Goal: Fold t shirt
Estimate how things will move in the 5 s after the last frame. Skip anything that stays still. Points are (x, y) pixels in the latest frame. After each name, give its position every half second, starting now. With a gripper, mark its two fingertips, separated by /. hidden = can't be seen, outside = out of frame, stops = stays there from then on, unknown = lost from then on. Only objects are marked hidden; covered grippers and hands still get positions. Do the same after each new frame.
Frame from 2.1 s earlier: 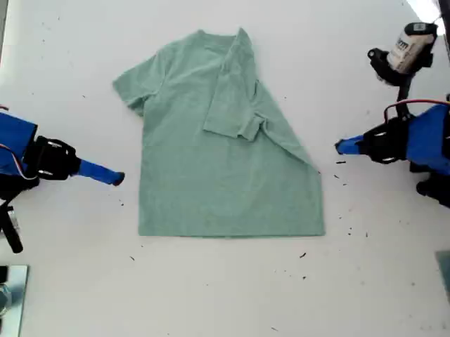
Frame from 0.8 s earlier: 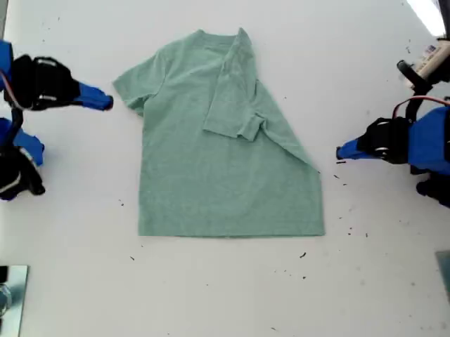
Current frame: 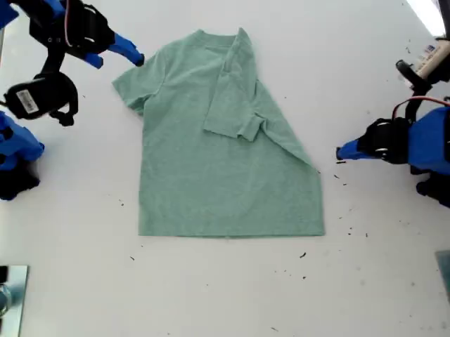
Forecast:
green t-shirt: (218, 145) (218, 145) (216, 143) (223, 146) (226, 152) (226, 152) (226, 152) (226, 152) (226, 152) (227, 152) (234, 153)
robot's left gripper: (123, 66)/(97, 65) (125, 88)/(101, 88) (146, 70)/(146, 70) (197, 72)/(196, 72) (243, 103)/(233, 99) (192, 76)/(190, 76) (126, 169)/(126, 169) (123, 165)/(123, 165) stops
robot's right gripper: (342, 155)/(342, 155) (342, 157)/(342, 157) (342, 157)/(342, 157) (342, 157)/(342, 157) (342, 157)/(342, 157) (342, 158)/(342, 158) (348, 154)/(347, 154) (342, 133)/(331, 136) (331, 158)/(303, 168) (323, 197)/(303, 204) (322, 201)/(321, 202)

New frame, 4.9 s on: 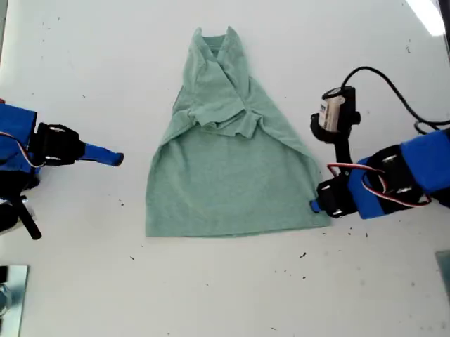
green t-shirt: (231, 153) (237, 153) (225, 152) (222, 153) (221, 153) (221, 153) (221, 153) (221, 153) (218, 152) (207, 152) (226, 150)
robot's left gripper: (123, 165)/(123, 165) (123, 165)/(123, 165) (123, 165)/(123, 165) (123, 165)/(123, 165) (123, 165)/(123, 165) (118, 174)/(118, 174) (124, 200)/(121, 199) (143, 211)/(120, 205) (162, 225)/(159, 224) (146, 202)/(146, 202) (223, 228)/(223, 228)
robot's right gripper: (322, 203)/(320, 204) (326, 185)/(326, 186) (270, 196)/(269, 196) (260, 209)/(237, 224) (321, 163)/(310, 167) (344, 158)/(342, 158) stops

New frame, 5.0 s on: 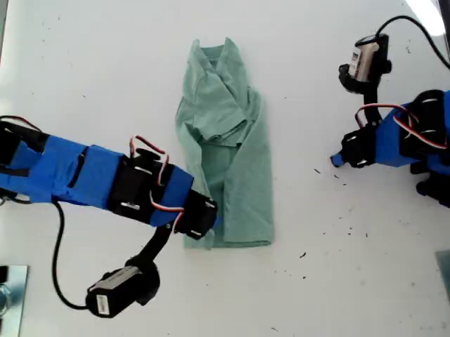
green t-shirt: (226, 150) (226, 150) (226, 150) (226, 150) (226, 150) (226, 150) (226, 150) (222, 176) (219, 203) (217, 184) (215, 158)
robot's left gripper: (223, 228)/(223, 228) (238, 211)/(216, 199) (151, 148)/(143, 148) (119, 175)/(119, 175) (180, 237)/(164, 226) (191, 243)/(167, 228) (202, 237)/(189, 229) (209, 263)/(208, 262) (196, 319)/(195, 319) (226, 186)/(225, 185) (177, 76)/(160, 75)
robot's right gripper: (345, 158)/(343, 159) (345, 158)/(343, 159) (345, 158)/(343, 159) (341, 161)/(339, 161) (288, 192)/(272, 205) (275, 212)/(250, 230) (268, 222)/(257, 230) (263, 243)/(261, 245) (257, 272)/(256, 274) (230, 139)/(226, 143) (305, 66)/(285, 69)

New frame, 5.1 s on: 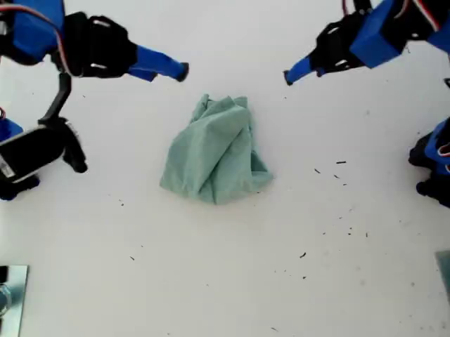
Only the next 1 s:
robot's left gripper: (168, 79)/(152, 78) (129, 150)/(124, 151) (113, 197)/(109, 194)
robot's right gripper: (316, 66)/(297, 69) (352, 124)/(337, 124) (346, 142)/(336, 146)

